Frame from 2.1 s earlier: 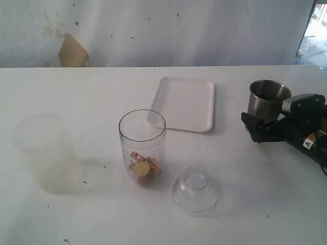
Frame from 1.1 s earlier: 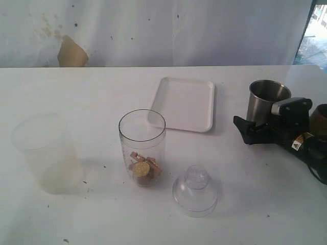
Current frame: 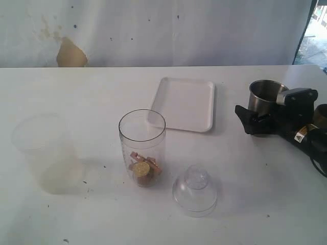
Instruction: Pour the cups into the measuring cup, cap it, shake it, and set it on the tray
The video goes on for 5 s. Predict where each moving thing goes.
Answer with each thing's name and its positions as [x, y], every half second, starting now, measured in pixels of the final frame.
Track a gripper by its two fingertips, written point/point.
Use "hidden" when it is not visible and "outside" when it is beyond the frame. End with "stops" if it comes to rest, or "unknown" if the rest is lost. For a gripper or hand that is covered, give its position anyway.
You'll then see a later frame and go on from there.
steel cup: [268, 108] [268, 108] [264, 108] [261, 108] [244, 91] [214, 83] [182, 76] [174, 80] [172, 82] [170, 83] [168, 83]
robot's right gripper: [237, 109]/[268, 100] [238, 106]/[268, 97] [242, 104]/[265, 98] [238, 105]/[261, 97] [223, 90]/[244, 79] [174, 74]/[194, 59] [158, 80]/[177, 61] [157, 91]/[173, 67] [157, 97]/[170, 69] [155, 93]/[166, 62] [153, 99]/[161, 65]

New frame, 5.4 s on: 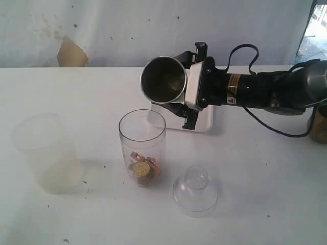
steel cup: [166, 83] [164, 81] [161, 79] [159, 77] [159, 77] [159, 77] [158, 76] [156, 73] [190, 56] [231, 70] [233, 86]
robot's right gripper: [154, 100]/[160, 65] [155, 101]/[158, 65] [154, 96]/[156, 60] [148, 92]/[151, 55] [150, 92]/[151, 55] [151, 91]/[151, 54] [151, 91]/[152, 54] [148, 86]/[147, 49] [159, 73]/[177, 47] [217, 65]/[240, 58] [220, 80]/[242, 72]

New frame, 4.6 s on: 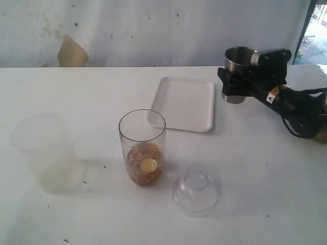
steel cup: [240, 75] [232, 89] [231, 91] [237, 90] stops
robot's right gripper: [219, 71]/[242, 65] [216, 84]/[238, 76] [211, 89]/[232, 80] [218, 87]/[240, 81] [217, 87]/[239, 82] [213, 94]/[243, 86] [215, 91]/[245, 80] [221, 89]/[252, 78] [227, 84]/[260, 73] [250, 47]/[293, 39] outside

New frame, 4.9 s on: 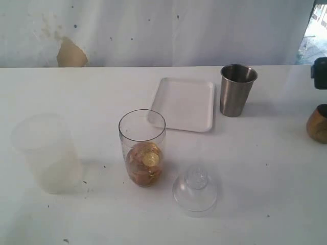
wooden cup: [321, 124] [321, 124] [321, 124] [321, 124] [321, 124] [321, 124] [321, 123] [312, 121] [288, 110] [271, 112] [269, 112]
robot's right gripper: [320, 81]/outside [316, 119]/outside [310, 125]/outside [301, 127]/outside [308, 130]/outside [308, 128]/outside [306, 132]/outside [299, 124]/outside [269, 115]/[296, 113] [250, 121]/[274, 115] [248, 121]/[272, 114]

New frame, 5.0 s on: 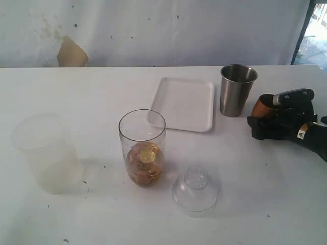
robot's right gripper: [248, 121]/[272, 114] [248, 125]/[274, 119] [248, 127]/[281, 119] [249, 129]/[282, 121] [246, 131]/[279, 122] [248, 134]/[281, 125] [253, 127]/[289, 117] [256, 117]/[295, 110] [239, 110]/[263, 107] [241, 106]/[257, 102] [231, 98]/[247, 94]

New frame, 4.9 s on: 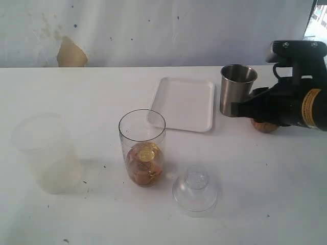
clear domed lid: [195, 191] [195, 191] [195, 191] [195, 191] [195, 191] [196, 191] [196, 191] [196, 191] [197, 192] [206, 163] [170, 124]
robot's right gripper: [241, 102]/[258, 100] [309, 74]/outside [225, 136]/[245, 130] [199, 177]/[217, 161] [191, 172]/[213, 150] [189, 176]/[212, 156] [186, 183]/[210, 163] [185, 182]/[205, 167] [188, 181]/[204, 169] [198, 156]/[215, 143] [184, 91]/[204, 80]

